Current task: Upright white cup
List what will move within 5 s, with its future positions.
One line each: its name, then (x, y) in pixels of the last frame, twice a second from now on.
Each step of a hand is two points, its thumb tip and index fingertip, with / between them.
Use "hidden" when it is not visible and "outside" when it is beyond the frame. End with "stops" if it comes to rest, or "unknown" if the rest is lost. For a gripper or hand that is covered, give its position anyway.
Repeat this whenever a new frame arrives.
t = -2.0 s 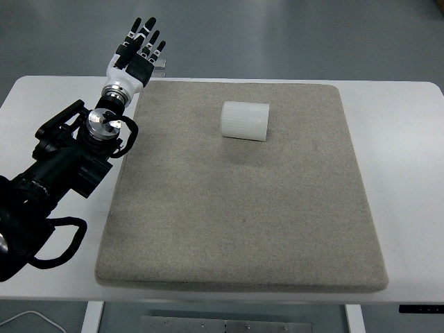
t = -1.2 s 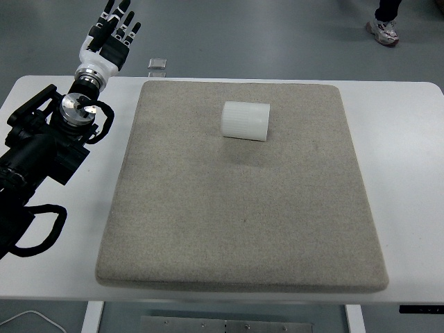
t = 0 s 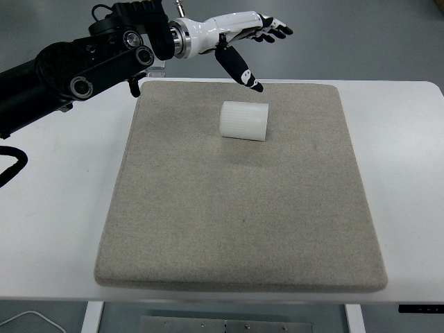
white cup: (245, 121) (245, 121) (245, 121) (245, 121) (245, 121) (245, 121) (244, 126) (248, 123) (260, 103) (245, 73) (212, 62)
five-fingered robot hand: (262, 89)/(291, 33) (260, 117)/(290, 75) (239, 117)/(263, 75) (244, 130)/(270, 90) (245, 138)/(271, 98) (243, 142)/(268, 103) (244, 146)/(269, 112) (249, 144)/(272, 108) (266, 124)/(280, 82) (251, 90)/(255, 46) (215, 78)/(213, 30)

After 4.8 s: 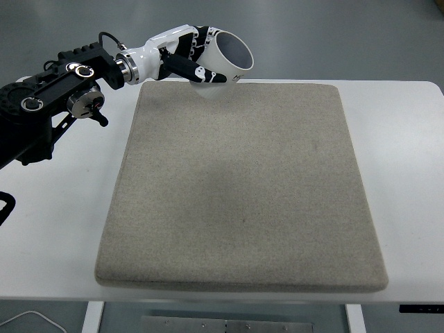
white cup: (221, 64) (196, 60) (166, 62) (144, 68) (144, 77) (155, 81) (147, 75) (142, 72) (142, 73) stops
five-fingered robot hand: (225, 80)/(225, 33) (197, 75)/(193, 26) (169, 77)/(160, 28) (149, 81)/(136, 36) (150, 88)/(137, 45) (160, 93)/(147, 49) (152, 88)/(138, 42) (148, 85)/(133, 38) stops

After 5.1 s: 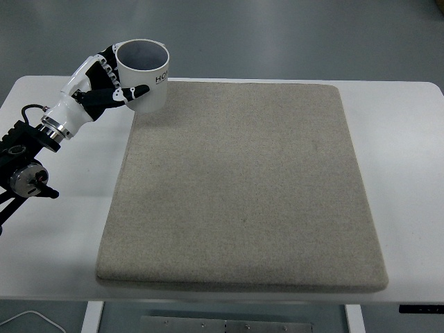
white cup: (143, 76) (143, 75) (142, 74) (143, 74) (144, 74) (146, 75) (152, 79) (160, 89) (177, 110) (191, 125) (198, 134)
five-fingered robot hand: (149, 88)/(134, 42) (148, 88)/(134, 42) (148, 87)/(134, 41) (149, 87)/(135, 41) (150, 87)/(135, 40) (152, 88)/(137, 41) (158, 91)/(144, 45) (166, 100)/(152, 58) (184, 121)/(170, 82) (196, 137)/(185, 97) (203, 146)/(194, 105)

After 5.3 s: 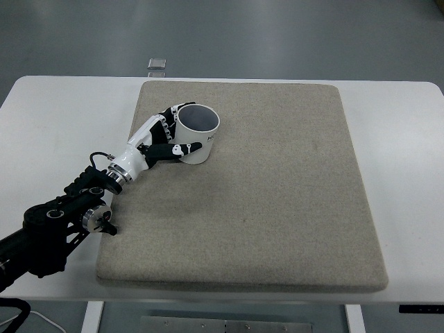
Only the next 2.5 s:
white cup: (196, 133) (185, 133) (181, 137) stops
five-fingered robot hand: (201, 145)/(194, 103) (191, 141)/(181, 91) (186, 136)/(175, 84) (175, 104)/(160, 51) (158, 64)/(135, 18) (139, 56)/(111, 31)

